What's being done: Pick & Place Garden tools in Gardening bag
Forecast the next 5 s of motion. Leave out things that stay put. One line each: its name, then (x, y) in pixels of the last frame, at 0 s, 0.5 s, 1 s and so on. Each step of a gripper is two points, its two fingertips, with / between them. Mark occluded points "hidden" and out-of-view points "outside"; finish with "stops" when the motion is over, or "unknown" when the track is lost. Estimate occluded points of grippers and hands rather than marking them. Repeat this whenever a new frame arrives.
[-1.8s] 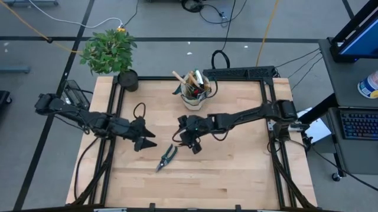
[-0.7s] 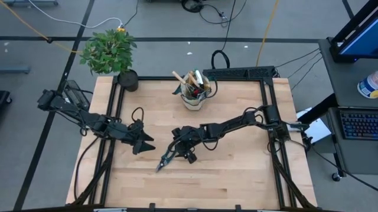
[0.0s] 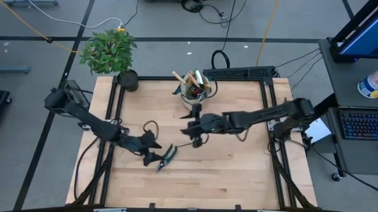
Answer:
teal pruning shears: (167, 158) (167, 158) (167, 158) (167, 158) (167, 157) (165, 157) (157, 156) (153, 156) (151, 156) (149, 157) (147, 156)
robot's left gripper: (162, 147)/(164, 158) (159, 142)/(168, 150) (159, 143)/(169, 150) (158, 142)/(168, 149) (156, 143)/(166, 149) (155, 144)/(161, 147) (157, 145)/(158, 146) (158, 144)/(160, 145) (152, 142)/(158, 146) (147, 145)/(152, 150) (146, 149)/(150, 152)
robot's right gripper: (180, 130)/(180, 119) (195, 123)/(196, 111) stops

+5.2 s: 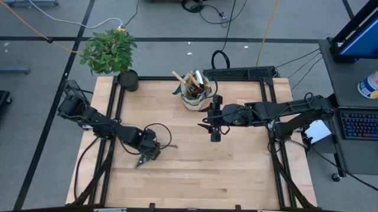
teal pruning shears: (146, 155) (163, 149) (178, 128) (184, 113) (184, 106) (184, 104) (184, 104) (184, 102) (186, 99) (193, 83) (194, 82)
robot's left gripper: (147, 149)/(148, 150) (161, 145)/(162, 146) (182, 124)/(183, 124) (182, 101)/(183, 102) (181, 98)/(182, 99) (181, 98)/(182, 99) (181, 98)/(182, 99) (181, 98)/(182, 99) (181, 98)/(185, 102) (184, 105)/(188, 112) (181, 116)/(185, 123)
robot's right gripper: (197, 124)/(198, 112) (197, 124)/(198, 112) (197, 124)/(199, 113) (188, 114)/(193, 104) (183, 100)/(189, 92) (176, 102)/(182, 94) (178, 99)/(181, 94) (179, 98)/(180, 96) (180, 95)/(182, 93) (190, 74)/(192, 72) (188, 74)/(190, 72)

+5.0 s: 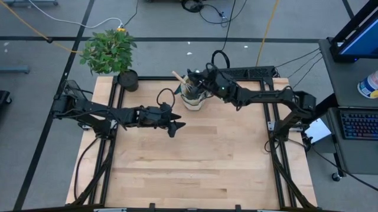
teal pruning shears: (194, 82) (197, 81) (198, 78) (202, 77) (205, 76) (204, 77) (202, 78) (203, 80) stops
robot's left gripper: (181, 116)/(185, 123) (181, 116)/(185, 123) (181, 116)/(185, 122) (181, 113)/(185, 120) (181, 114)/(185, 121) (181, 113)/(185, 120) (181, 113)/(185, 120) (181, 113)/(185, 120) (180, 114)/(184, 120) (185, 120)/(186, 128) (173, 117)/(173, 126)
robot's right gripper: (188, 74)/(190, 72) (191, 73)/(193, 72) (192, 71)/(193, 69) (199, 64)/(201, 63) (201, 64)/(203, 62) (198, 66)/(200, 65) (196, 69)/(198, 67) (196, 71)/(200, 68) (202, 71)/(206, 68) (213, 82)/(213, 82) (227, 93)/(227, 93)

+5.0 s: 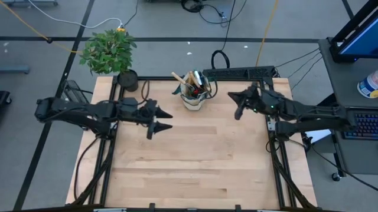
robot's left gripper: (173, 117)/(173, 126) (157, 116)/(156, 126) (148, 121)/(146, 130) stops
robot's right gripper: (227, 93)/(227, 93) (237, 98)/(237, 98) (239, 103)/(239, 103) (238, 109)/(238, 109) (238, 112)/(238, 112) stops

